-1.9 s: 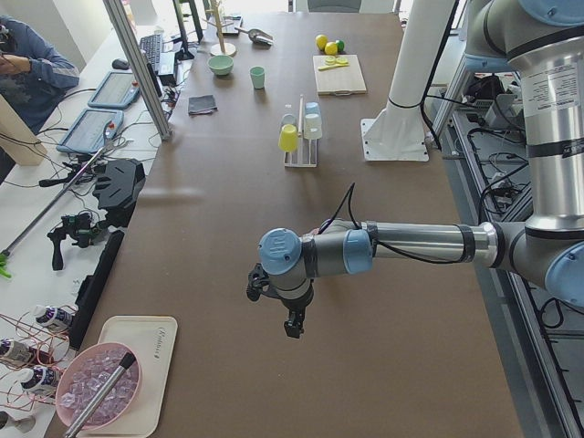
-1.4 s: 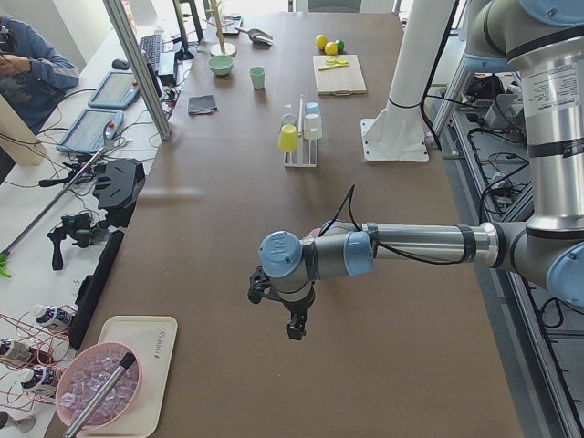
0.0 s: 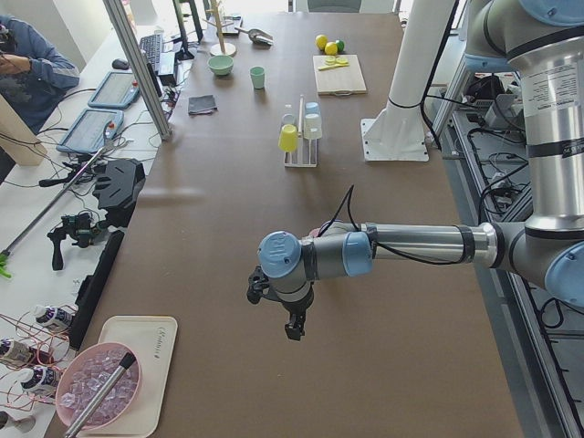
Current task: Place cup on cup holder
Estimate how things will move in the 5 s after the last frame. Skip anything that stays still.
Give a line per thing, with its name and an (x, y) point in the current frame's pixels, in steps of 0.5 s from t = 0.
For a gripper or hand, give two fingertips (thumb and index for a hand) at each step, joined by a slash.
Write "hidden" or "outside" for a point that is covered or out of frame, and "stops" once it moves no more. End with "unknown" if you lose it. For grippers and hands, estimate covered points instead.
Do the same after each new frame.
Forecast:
hand on the right: (5, 57)/(1, 61) (5, 57)/(1, 61) (5, 57)/(1, 61) (5, 57)/(1, 61) (5, 57)/(1, 61) (6, 53)/(2, 56) (9, 38)/(6, 37) (13, 22)/(9, 17) (13, 21)/(10, 18) (9, 30)/(9, 35) (6, 38)/(7, 45)
robot's left gripper: (300, 332)/(309, 300) (305, 329)/(314, 296) (306, 325)/(315, 293) (303, 329)/(312, 297) (299, 309)/(311, 282) (296, 289)/(309, 264) (298, 271)/(311, 248) (278, 257)/(293, 236) (261, 241)/(277, 222) (265, 229)/(280, 211) (282, 230)/(296, 210)
robot's right gripper: (289, 9)/(287, 1) (289, 9)/(287, 1) (289, 9)/(287, 1) (289, 9)/(287, 1) (288, 9)/(287, 0) (287, 9)/(285, 0) (283, 13)/(281, 5) (276, 27)/(274, 18) (273, 30)/(271, 22) (267, 37)/(266, 28) (256, 48)/(255, 39)

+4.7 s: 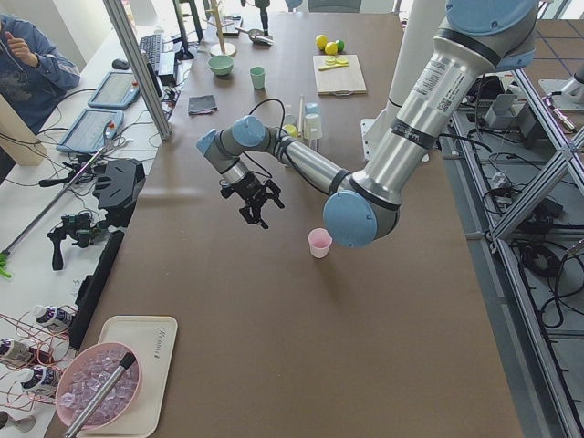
pink cup: (319, 243) (319, 243) (319, 243) (319, 243) (320, 243) (320, 244) (323, 243) (324, 243) (327, 241) (330, 239) (331, 241)
hand on the right: (7, 34)/(9, 42) (5, 40)/(6, 48) (4, 47)/(3, 53) (2, 54)/(0, 59) stops
robot's left gripper: (272, 228)/(287, 209) (288, 232)/(302, 212) (299, 236)/(314, 217) (306, 241)/(322, 223) (310, 243)/(326, 225) (310, 247)/(328, 231) (313, 249)/(332, 233) (316, 250)/(335, 235) (321, 251)/(340, 236) (323, 248)/(342, 233) (328, 249)/(348, 234)
robot's right gripper: (263, 40)/(262, 31) (251, 53)/(250, 44) (236, 63)/(236, 53) (232, 71)/(231, 60) (238, 78)/(237, 69) (244, 83)/(243, 73) (246, 83)/(245, 74) (248, 86)/(247, 76) (251, 86)/(250, 76) (254, 89)/(253, 79) (256, 90)/(256, 80)

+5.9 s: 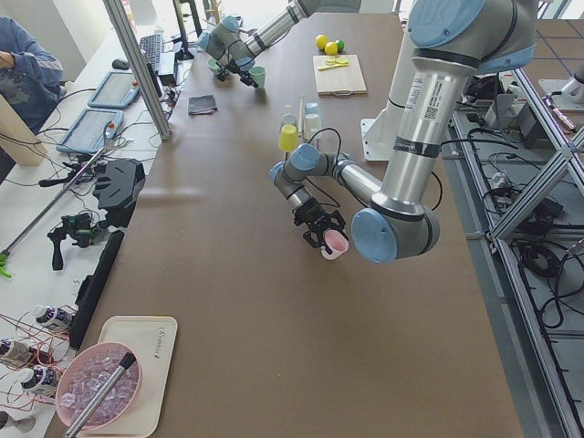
pink cup: (334, 245) (331, 239) (324, 225) (310, 193) (295, 161) (287, 137) (303, 125) (309, 115) (312, 109) (316, 110) (319, 111)
green cup: (257, 78) (251, 70) (245, 66) (237, 65) (230, 65) (224, 67) (223, 77) (229, 80) (237, 83) (251, 87) (265, 92)
robot's left gripper: (332, 254)/(347, 242) (331, 251)/(346, 240) (316, 239)/(332, 231) (296, 210)/(312, 206) (280, 173)/(296, 171) (280, 149)/(296, 148) (295, 137)/(310, 136) (305, 125)/(318, 122) (303, 120)/(314, 117) (312, 119)/(322, 116) (313, 122)/(323, 119)
robot's right gripper: (257, 89)/(257, 82) (252, 80)/(251, 74) (241, 75)/(240, 69) (232, 70)/(230, 65) (224, 68)/(221, 63) (219, 77)/(215, 72) (218, 84)/(213, 80) (219, 85)/(213, 82) (235, 81)/(226, 81) (260, 87)/(249, 89) (269, 91)/(258, 93)

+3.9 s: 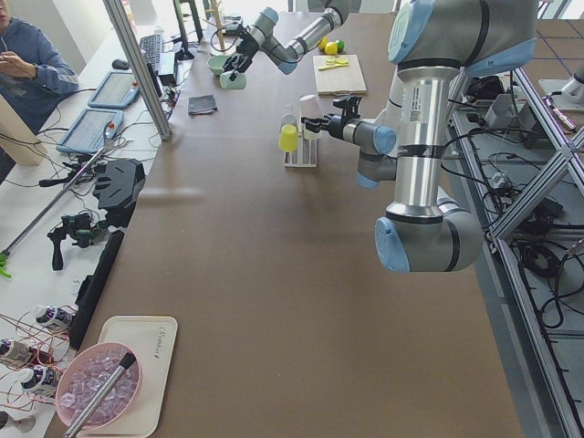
pink cup: (311, 109) (315, 110) (318, 111) (321, 112) (318, 112) (314, 114) (313, 116) (313, 117) (313, 118) (313, 121) (313, 128)
green cup: (234, 81) (247, 86) (261, 91) (274, 96) (282, 99) (284, 99) (284, 99) (285, 100) (287, 101) (288, 102) (289, 106)
robot's left gripper: (302, 120)/(314, 117) (310, 119)/(320, 116) (313, 122)/(323, 118) (313, 122)/(323, 119) (310, 123)/(320, 119) (306, 125)/(316, 120) (306, 126)/(315, 121) (306, 127)/(315, 122) stops
robot's right gripper: (229, 82)/(221, 81) (254, 85)/(242, 86) (269, 90)/(257, 93) (275, 94)/(263, 97) (282, 95)/(270, 98) (284, 96)/(272, 99) (285, 96)/(273, 99) (285, 96)/(273, 99) (286, 98)/(274, 101) stops

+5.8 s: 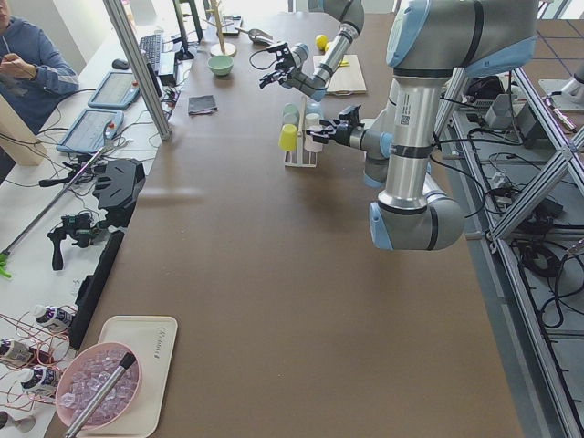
robot's left gripper: (307, 132)/(319, 123) (307, 130)/(320, 120) (299, 133)/(313, 125) (273, 134)/(289, 127) (252, 147)/(269, 136) (234, 204)/(250, 185) (242, 282)/(246, 253) (258, 328)/(261, 294) (263, 339)/(264, 304) stops
robot's right gripper: (278, 85)/(261, 89) (255, 84)/(240, 83) (236, 80)/(224, 74) (238, 77)/(230, 68) (243, 66)/(241, 55) (254, 43)/(255, 31) (269, 32)/(269, 21) (282, 14)/(281, 4) (293, 12)/(293, 4) stops

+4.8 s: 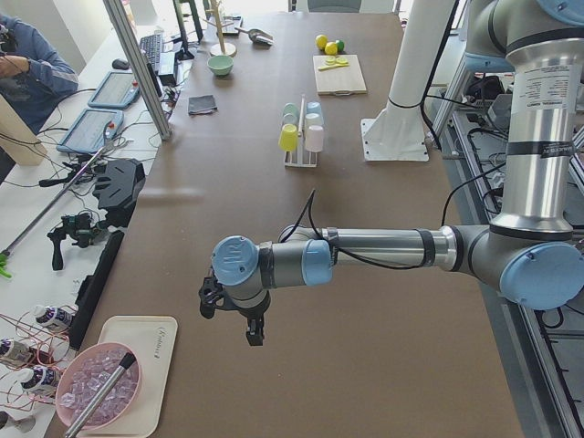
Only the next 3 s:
robot's left gripper: (260, 336)/(262, 301) (264, 341)/(265, 306) (265, 343)/(266, 308) (267, 342)/(268, 307) stops

